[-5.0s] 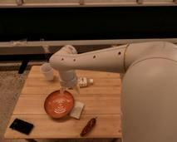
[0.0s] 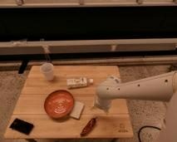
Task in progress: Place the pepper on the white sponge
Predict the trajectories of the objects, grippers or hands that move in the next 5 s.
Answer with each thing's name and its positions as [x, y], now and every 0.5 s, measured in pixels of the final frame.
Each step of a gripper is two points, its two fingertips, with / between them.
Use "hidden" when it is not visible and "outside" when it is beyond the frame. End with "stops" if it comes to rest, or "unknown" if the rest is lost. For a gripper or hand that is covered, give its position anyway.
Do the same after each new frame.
robot's right gripper: [90, 109]/[106, 112] [91, 110]/[106, 114] [91, 110]/[106, 114] [91, 110]/[106, 114] [91, 110]/[106, 114] [91, 111]/[106, 115] [90, 111]/[106, 115] [93, 112]/[102, 114] [90, 112]/[104, 115] [86, 115]/[105, 117] [84, 119]/[103, 120]

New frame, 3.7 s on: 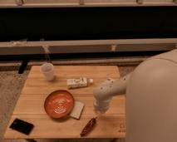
dark red pepper: [88, 127] [88, 127] [88, 127] [88, 127] [92, 129] [95, 132] stops
robot's right gripper: [93, 112]/[102, 114] [87, 113]/[106, 116] [85, 117]/[104, 119] [84, 120]/[103, 121] [88, 120]/[98, 120] [92, 119]/[94, 119] [91, 117]/[92, 117] [86, 116]/[87, 116] [81, 118]/[90, 116] [80, 129]/[99, 121] [82, 133]/[102, 124]

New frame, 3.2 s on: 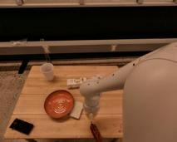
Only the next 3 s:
robot's right gripper: [89, 117]/[91, 117] [84, 116]/[86, 116] [80, 123]/[95, 118] [81, 131]/[101, 123] [83, 133]/[103, 125] [83, 134]/[103, 126] [84, 134]/[103, 127]

